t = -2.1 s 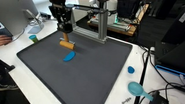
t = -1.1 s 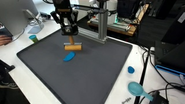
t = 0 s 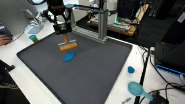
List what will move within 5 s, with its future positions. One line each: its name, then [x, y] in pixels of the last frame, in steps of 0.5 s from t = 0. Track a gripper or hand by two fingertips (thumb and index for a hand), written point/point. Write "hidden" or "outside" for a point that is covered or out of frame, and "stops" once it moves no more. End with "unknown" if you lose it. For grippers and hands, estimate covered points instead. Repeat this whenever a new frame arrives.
wooden roller with black grip block: [66, 40] [67, 42] [68, 43] [68, 43] [66, 45] [65, 47] stops
gripper: [59, 29]/[66, 28] [61, 34]/[67, 32] [62, 36]/[67, 33] [61, 37]/[66, 34] [60, 39]/[65, 35] [59, 41]/[64, 37] [59, 42]/[64, 38] [59, 42]/[64, 38] stops

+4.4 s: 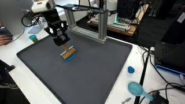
wooden roller with black grip block: [66, 47] [66, 47] [66, 47] [67, 48] [70, 50] [73, 51] [72, 45] [68, 33] [65, 22] [69, 17] [73, 13]
gripper: [60, 41]/[65, 38] [60, 41]/[65, 38] [60, 41]/[65, 38] [60, 41]/[65, 38] [61, 42]/[66, 39] [63, 43]/[68, 40] [69, 42]/[74, 39] [58, 9]/[67, 9] [58, 8]/[65, 8] [58, 8]/[66, 8] outside

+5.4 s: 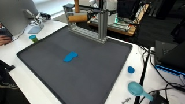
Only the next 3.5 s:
wooden roller with black grip block: [77, 10] [79, 11] [80, 9] [81, 9] [84, 13] [87, 14] [90, 14] [93, 14]
hand on the left: [0, 28]/[2, 27] [1, 30]/[5, 28] [1, 31]/[6, 30] [1, 32]/[6, 30] [1, 34]/[7, 31] stops
gripper: outside outside outside outside [78, 1]/[83, 2] outside [87, 0]/[92, 1] [88, 2]/[93, 2]

